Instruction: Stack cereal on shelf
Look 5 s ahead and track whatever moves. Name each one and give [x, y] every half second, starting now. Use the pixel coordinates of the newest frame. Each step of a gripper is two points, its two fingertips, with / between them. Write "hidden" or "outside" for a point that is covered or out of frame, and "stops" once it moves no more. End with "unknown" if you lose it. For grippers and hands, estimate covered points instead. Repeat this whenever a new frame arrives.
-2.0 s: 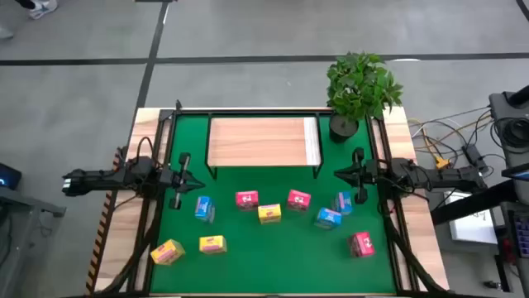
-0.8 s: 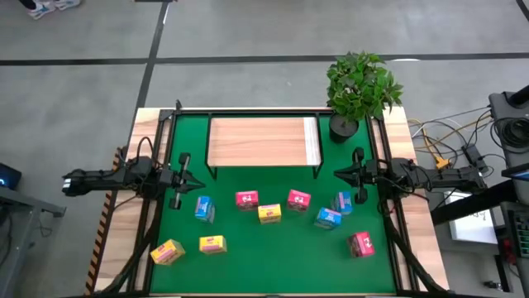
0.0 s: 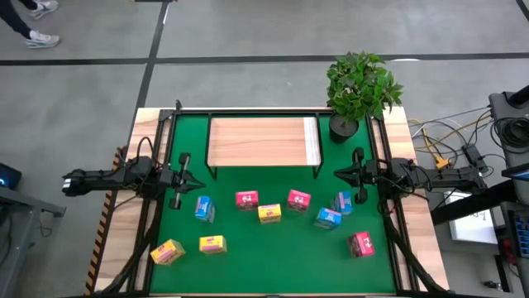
robot's left gripper: [207, 186]/[207, 186] [207, 186]/[207, 186] [207, 186]/[207, 186] [206, 185]/[206, 185] [161, 163]/[161, 163] [185, 160]/[185, 160] [212, 169]/[212, 169] [218, 174]/[218, 174] stops
robot's right gripper: [330, 176]/[330, 175] [330, 176]/[330, 175] [330, 176]/[330, 175] [335, 169]/[335, 168] [337, 161]/[337, 160] [322, 155]/[322, 155] [307, 169]/[307, 168] [289, 194]/[289, 193] [278, 204]/[278, 203] [274, 211]/[274, 207] [270, 219]/[269, 204]

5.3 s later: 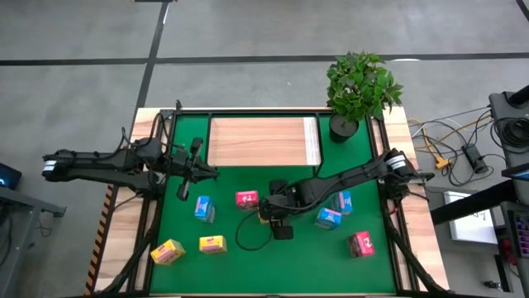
yellow cereal box: [269, 214] [269, 214] [269, 214] [267, 205] [261, 170] [259, 137] stops
robot's right gripper: [270, 221]/[269, 205] [270, 219]/[269, 207] [269, 217]/[269, 208] [271, 212]/[270, 203] [262, 163]/[263, 155] [260, 129]/[262, 122] [256, 136]/[260, 124] [262, 132]/[267, 119] [279, 164]/[281, 159] [286, 156]/[286, 156] [280, 145]/[280, 145]

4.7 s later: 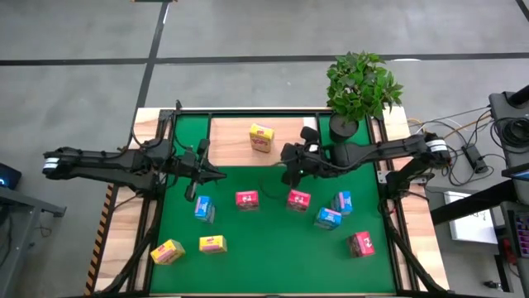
yellow cereal box: [261, 138] [259, 136] [252, 132] [242, 130] [236, 130] [234, 131] [234, 131] [234, 131] [234, 131] [232, 128] [231, 125]
robot's left gripper: [228, 175]/[228, 175] [226, 175]/[226, 175] [226, 175]/[226, 175] [226, 175]/[226, 175] [226, 175]/[226, 175] [237, 176]/[237, 176] [247, 170]/[247, 170] [247, 156]/[247, 156] [248, 147]/[248, 147] [248, 142]/[248, 142] [248, 139]/[248, 139]
robot's right gripper: [284, 149]/[284, 149] [272, 144]/[272, 144] [262, 138]/[262, 138] [256, 128]/[256, 128] [252, 126]/[252, 125] [266, 143]/[266, 143] [286, 158]/[286, 158] [292, 163]/[292, 163] stops

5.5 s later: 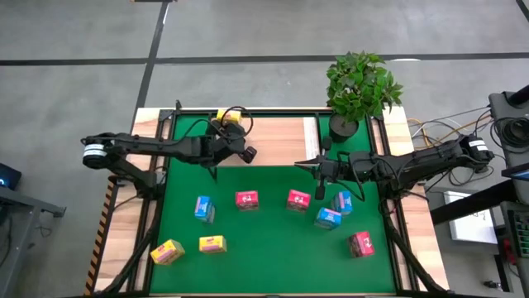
robot's left gripper: [244, 131]/[244, 131] [241, 127]/[241, 127] [241, 125]/[241, 125] [250, 137]/[250, 137] [254, 166]/[254, 166] [244, 204]/[244, 204] [229, 189]/[229, 189] [222, 188]/[222, 188] stops
robot's right gripper: [294, 163]/[294, 163] [294, 163]/[294, 163] [294, 163]/[294, 163] [294, 163]/[294, 163] [294, 163]/[294, 163] [294, 163]/[294, 163] [294, 166]/[294, 166] [288, 186]/[288, 186] [303, 199]/[303, 199] [299, 203]/[299, 201] [300, 205]/[302, 192]

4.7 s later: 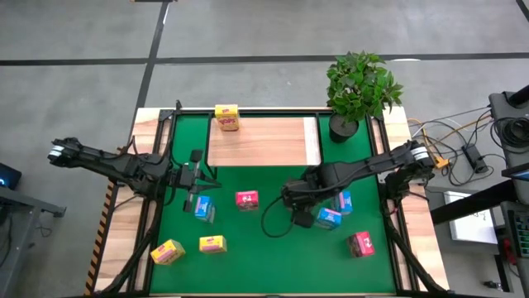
red cereal box: hidden hidden hidden hidden hidden [271, 187] [262, 143] [265, 128] stops
robot's right gripper: [299, 205]/[301, 198] [297, 205]/[300, 190] [298, 204]/[301, 189] [296, 204]/[298, 194] [292, 206]/[294, 197] [275, 184]/[277, 173] [265, 136]/[268, 126] [267, 130]/[269, 118] [262, 126]/[266, 110] [258, 148]/[260, 136] [260, 158]/[261, 155]

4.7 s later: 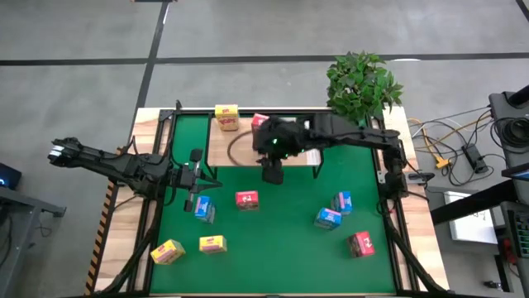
robot's right gripper: [257, 160]/[258, 151] [260, 154]/[260, 153] [264, 141]/[264, 141] [266, 137]/[266, 137] [267, 135]/[267, 135] [267, 136]/[267, 136] [267, 128]/[267, 128] [269, 122]/[269, 122] [270, 120]/[270, 120] [267, 129]/[267, 129] [274, 156]/[274, 156]

